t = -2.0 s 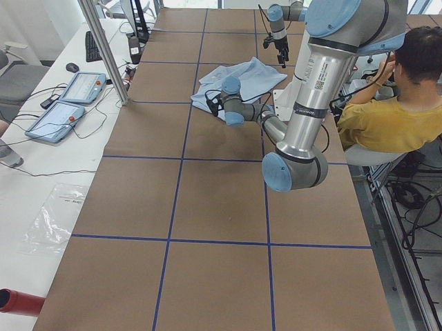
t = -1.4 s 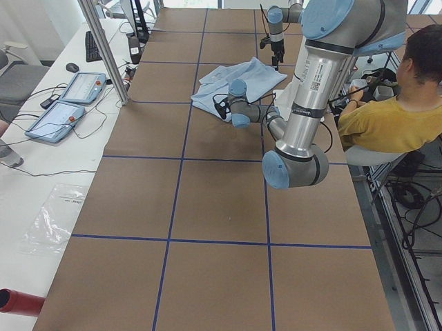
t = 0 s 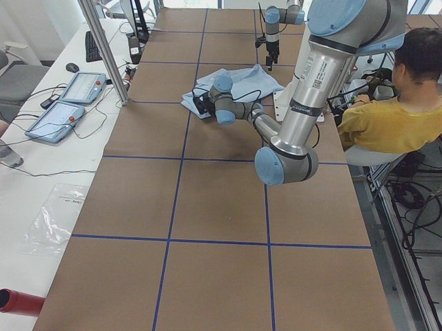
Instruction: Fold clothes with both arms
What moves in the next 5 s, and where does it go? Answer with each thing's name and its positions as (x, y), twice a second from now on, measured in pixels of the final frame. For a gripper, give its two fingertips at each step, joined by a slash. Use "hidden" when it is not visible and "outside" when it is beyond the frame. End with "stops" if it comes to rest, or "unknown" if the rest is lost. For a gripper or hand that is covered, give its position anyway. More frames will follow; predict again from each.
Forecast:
light blue shirt: (230, 90) (221, 93) (212, 96) (210, 98) stops
robot's left gripper: (209, 113)/(209, 113) (180, 112)/(180, 112) (164, 112)/(164, 112) (163, 113)/(163, 110) (170, 131)/(169, 126) (176, 138)/(175, 132) (176, 139)/(175, 133) (176, 139)/(175, 133) (176, 138)/(175, 132) stops
robot's right gripper: (271, 71)/(276, 64) (263, 70)/(269, 64) (260, 70)/(266, 65) (253, 72)/(260, 67) (246, 81)/(252, 76) (249, 87)/(250, 78) (250, 90)/(247, 80) (250, 89)/(246, 79) (246, 84)/(243, 74) (246, 77)/(242, 66) (244, 76)/(241, 66)

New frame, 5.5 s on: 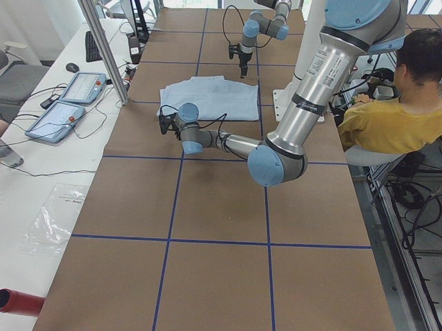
robot's left gripper: (177, 134)/(176, 128) (177, 133)/(176, 127) (176, 133)/(175, 127) (176, 133)/(176, 127) (177, 133)/(176, 127) (177, 132)/(176, 126) (177, 132)/(176, 126) (184, 125)/(182, 118) (211, 124)/(208, 117) (236, 119)/(232, 113) (246, 115)/(241, 110)
robot's right gripper: (243, 81)/(244, 72) (245, 88)/(254, 83) (249, 90)/(260, 87) (250, 91)/(261, 88) (249, 92)/(260, 89) (251, 92)/(257, 91) (254, 91)/(254, 91) stops

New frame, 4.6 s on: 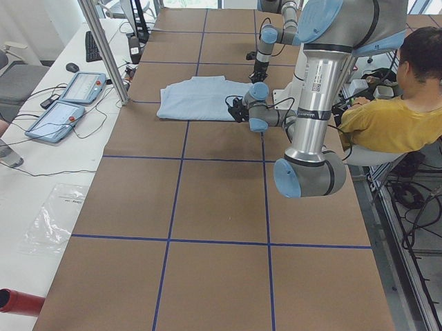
light blue shirt: (211, 100) (211, 100) (211, 100) (211, 100) (211, 100) (211, 100) (211, 100) (210, 100) (209, 99) (206, 99) (201, 99)
robot's left gripper: (240, 117)/(235, 112) (247, 116)/(242, 111) (254, 117)/(249, 111) (258, 121)/(252, 115) (260, 121)/(253, 115) (260, 121)/(254, 115) (263, 122)/(257, 116) (262, 120)/(258, 117) (254, 116)/(254, 116) (254, 105)/(254, 104) (246, 85)/(246, 85)
robot's right gripper: (255, 89)/(255, 89) (255, 89)/(255, 89) (255, 90)/(256, 90) (255, 90)/(256, 90) (256, 90)/(256, 89) (256, 90)/(256, 90) (256, 90)/(256, 90) (256, 90)/(256, 89) (256, 89)/(256, 89) (255, 85)/(255, 85) (244, 70)/(244, 70)

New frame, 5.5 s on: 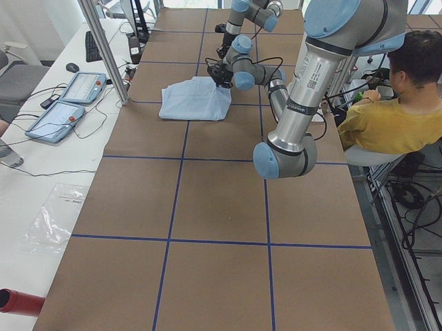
light blue shirt: (197, 99) (192, 98) (188, 97) stops
robot's left gripper: (214, 87)/(213, 87) (184, 98)/(184, 98) (176, 102)/(176, 102) (165, 107)/(164, 104) (155, 116)/(152, 105) (154, 140)/(155, 127) (148, 168)/(155, 150) (155, 183)/(163, 164) (161, 179)/(169, 159) (169, 176)/(177, 157) (175, 185)/(185, 167)
robot's right gripper: (220, 67)/(220, 67) (191, 74)/(191, 74) (178, 78)/(178, 78) (173, 81)/(174, 81) (158, 68)/(166, 65) (164, 50)/(171, 45) (179, 30)/(182, 24) (188, 22)/(189, 18) (189, 23)/(191, 19) (191, 22)/(192, 17) (194, 24)/(194, 18)

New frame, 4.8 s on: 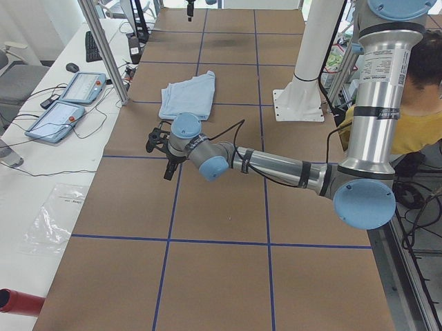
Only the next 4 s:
robot's left gripper: (170, 181)/(179, 162) (181, 187)/(191, 168) (173, 202)/(185, 183) (175, 218)/(186, 197) (180, 223)/(189, 201) (176, 217)/(186, 195) (171, 212)/(182, 191) stops
robot's right gripper: (192, 22)/(193, 18) (194, 23)/(194, 18) (200, 17)/(200, 12) (211, 15)/(211, 9) (214, 14)/(214, 9) (211, 14)/(211, 9) (209, 14)/(209, 8) stops

